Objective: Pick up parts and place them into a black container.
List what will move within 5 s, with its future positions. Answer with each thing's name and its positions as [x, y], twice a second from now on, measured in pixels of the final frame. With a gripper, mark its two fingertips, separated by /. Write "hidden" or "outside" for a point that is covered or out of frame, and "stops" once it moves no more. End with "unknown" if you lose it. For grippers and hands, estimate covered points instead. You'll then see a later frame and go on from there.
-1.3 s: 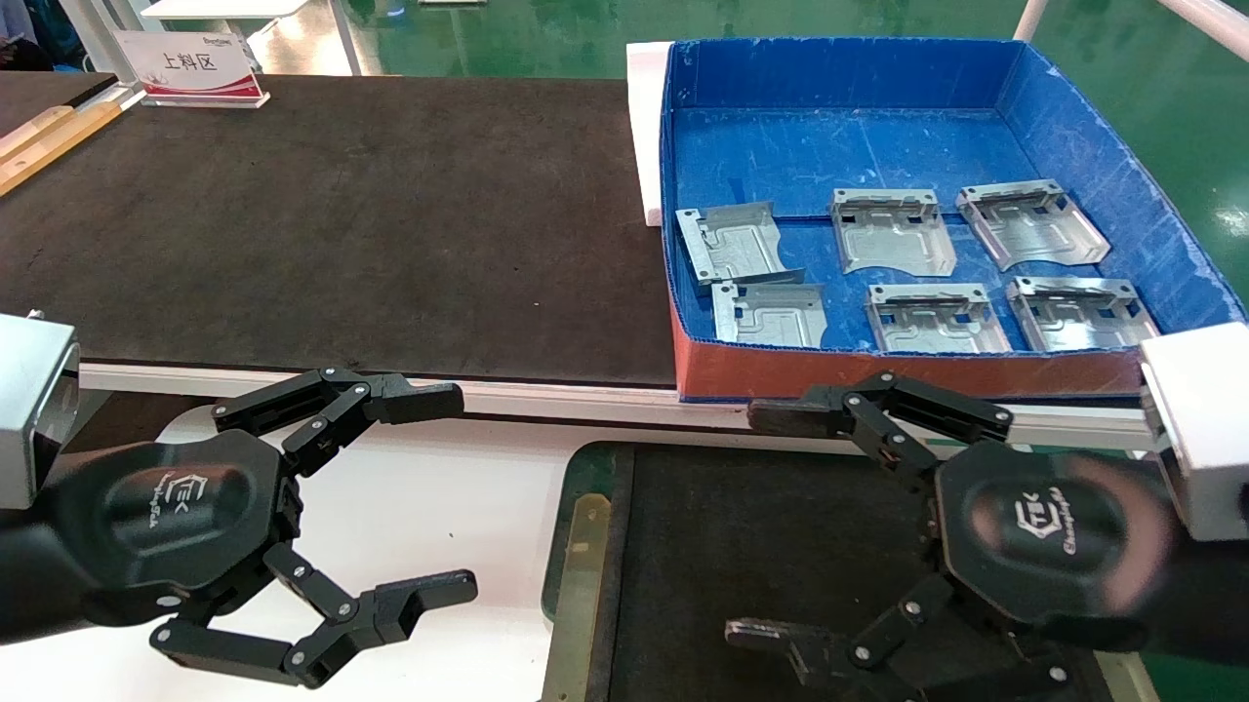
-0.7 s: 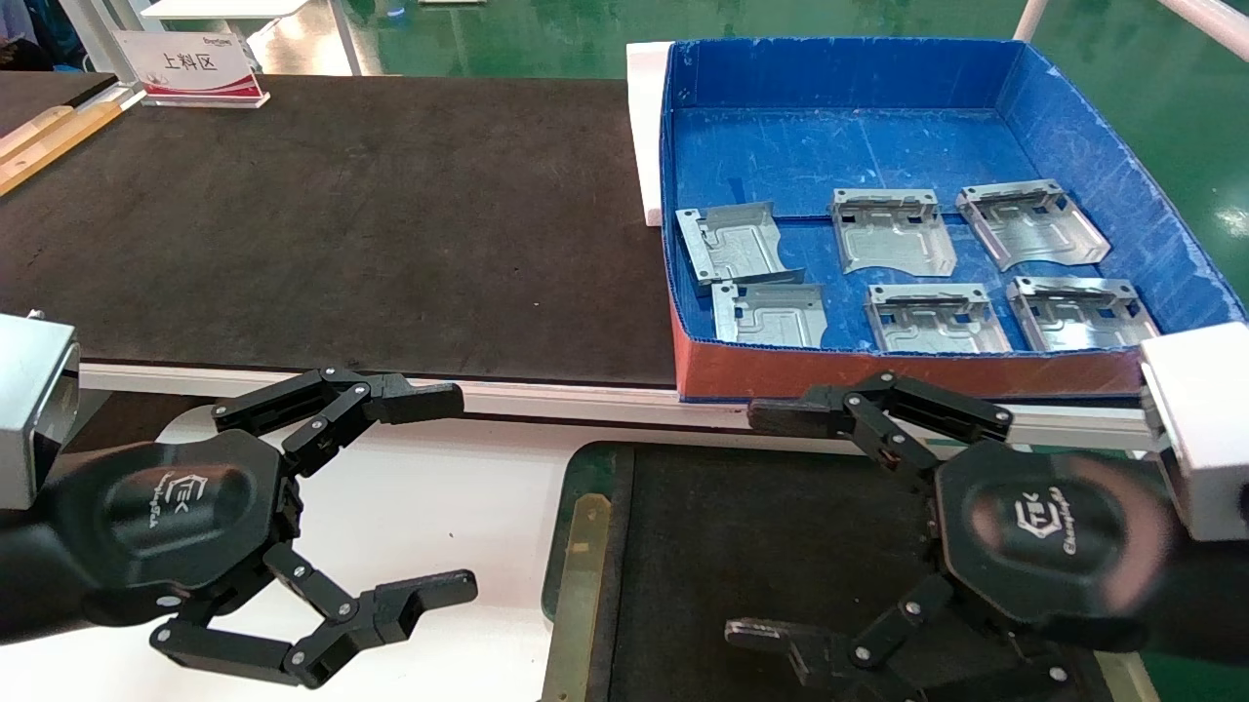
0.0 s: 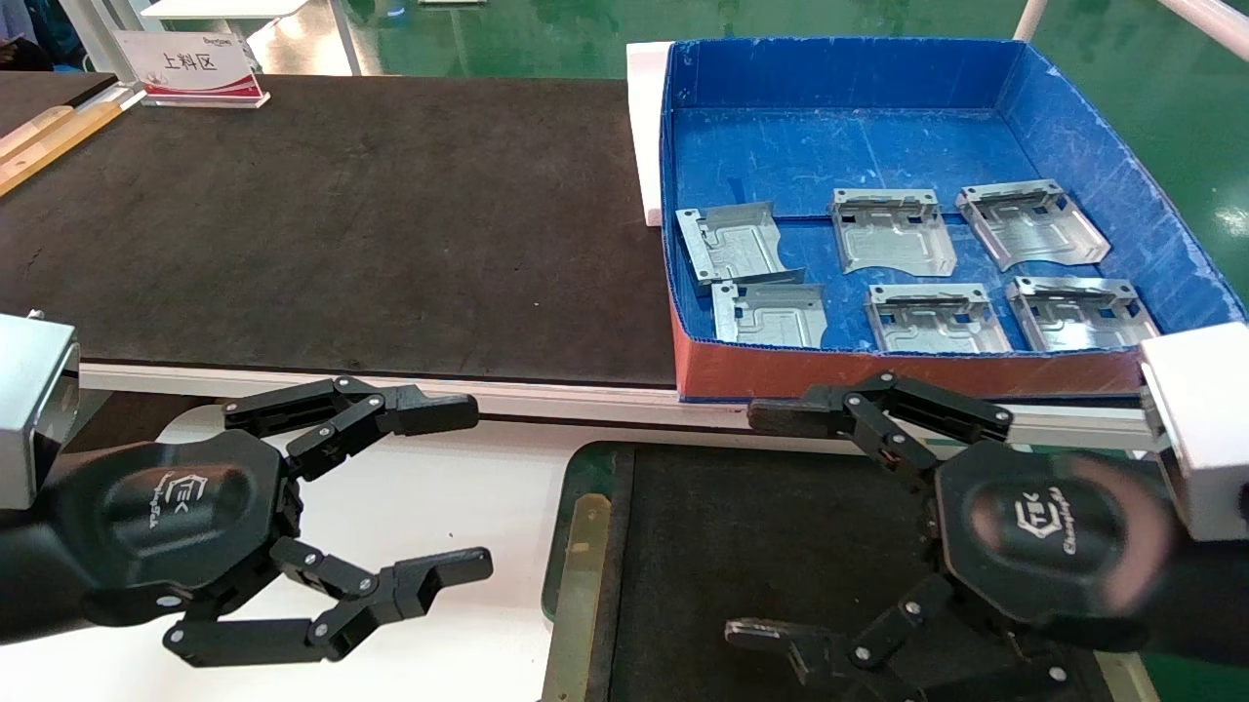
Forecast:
robot's left gripper: [444, 544]/[436, 412] [458, 511]/[452, 435] [463, 482]/[461, 460] [463, 481]/[462, 461] [460, 506]/[454, 439] [446, 541]/[437, 414] [436, 556]/[428, 405] stops
robot's right gripper: [763, 618]/[771, 450] [763, 618]/[771, 450] [763, 618]/[771, 450] [768, 561]/[780, 412] [787, 375]/[815, 270] [810, 227]/[855, 151] [808, 177]/[862, 126] [816, 151]/[876, 125] [819, 171]/[881, 156] [814, 207]/[874, 198] [810, 222]/[869, 213]

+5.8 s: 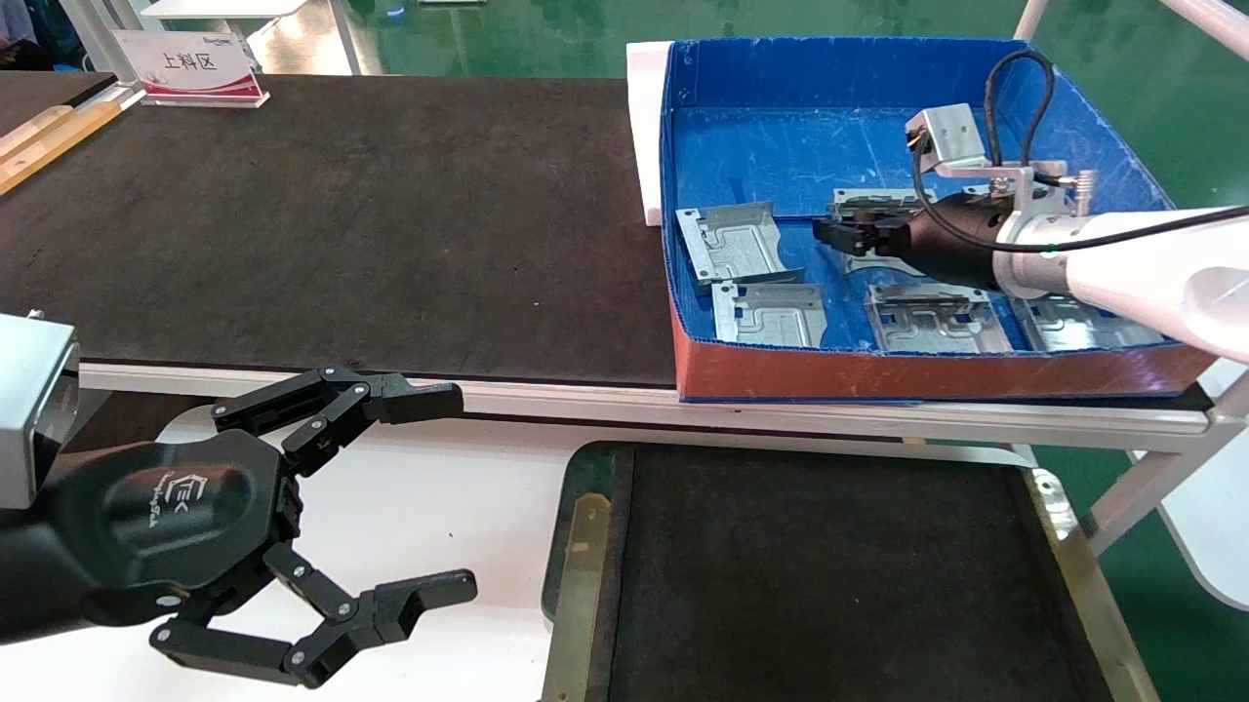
silver metal bracket: [892, 230] [892, 226] [890, 213] [888, 207] [886, 204] [854, 218] [784, 285] [752, 416] [763, 580] [754, 601] [740, 587]
robot's right gripper: [819, 227]/[853, 221] [827, 227]/[839, 225] [841, 214]/[844, 214] [863, 203]/[866, 201] [869, 209]/[872, 207] [822, 240]/[823, 237] [780, 291]/[782, 288] [754, 491]/[755, 486] [767, 649]/[766, 643] [757, 670]/[756, 665] [733, 641]/[733, 636]

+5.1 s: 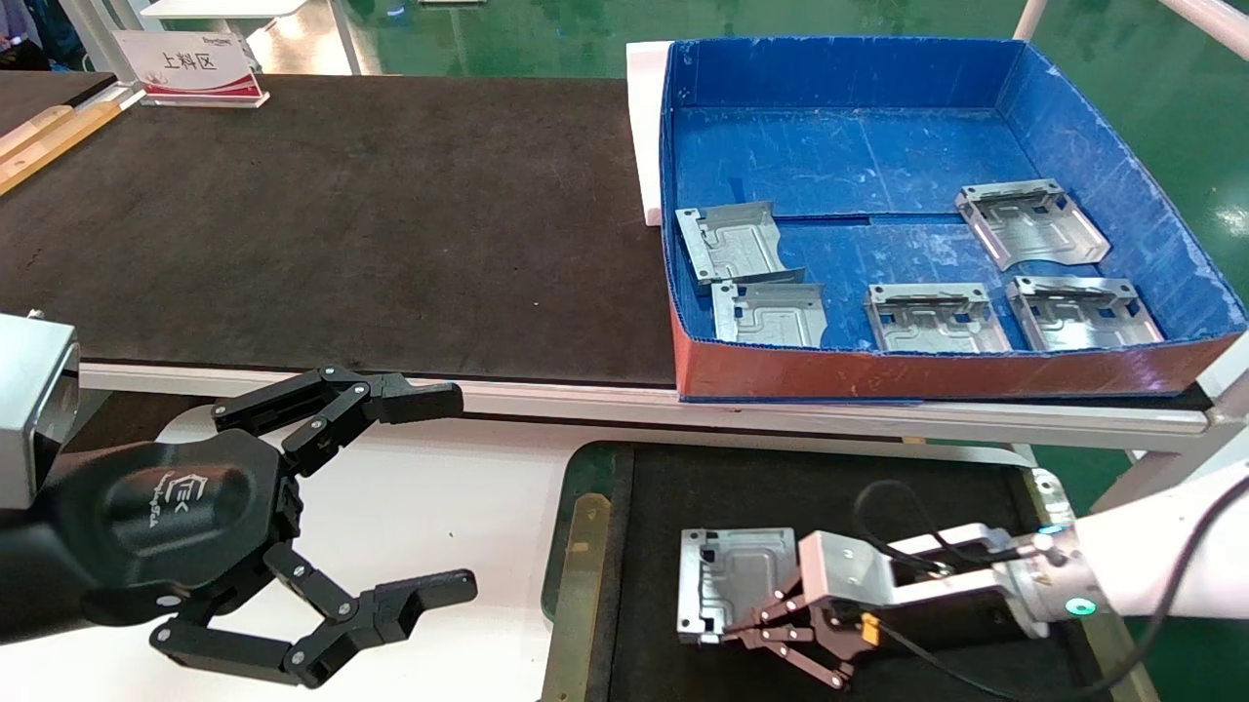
silver metal bracket: [738, 585] [706, 558] [693, 544] [687, 534] [682, 522] stops
robot's right gripper: [728, 637]/[728, 633] [694, 610]/[694, 606] [683, 601]/[683, 597] [679, 582]/[679, 578] [672, 566]/[672, 562] [669, 569]/[669, 566] [669, 568]/[669, 563] [654, 592]/[652, 567] [649, 548]/[643, 477] [652, 469]/[653, 366] [649, 470]/[654, 358]

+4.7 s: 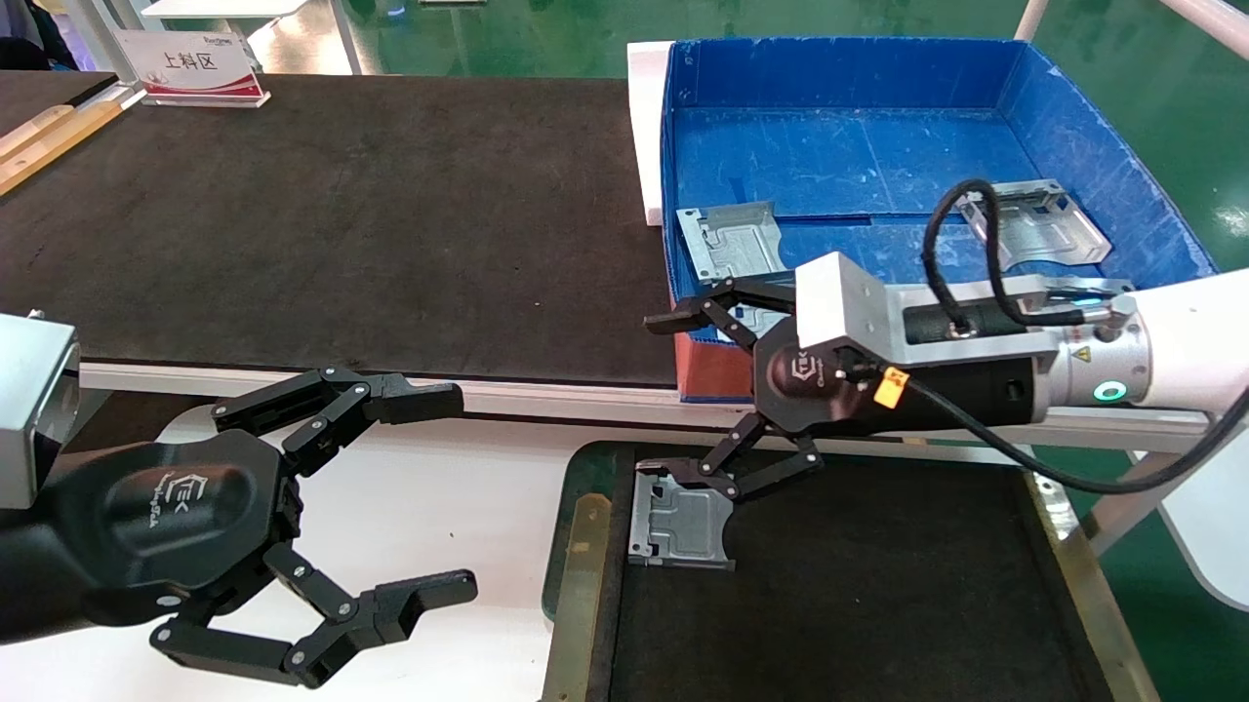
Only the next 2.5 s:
robot's right gripper: [653, 459]/[657, 351] [645, 481]/[654, 366] [659, 505]/[671, 381] [698, 537]/[710, 399] [748, 593]/[757, 433] [769, 629]/[776, 457]

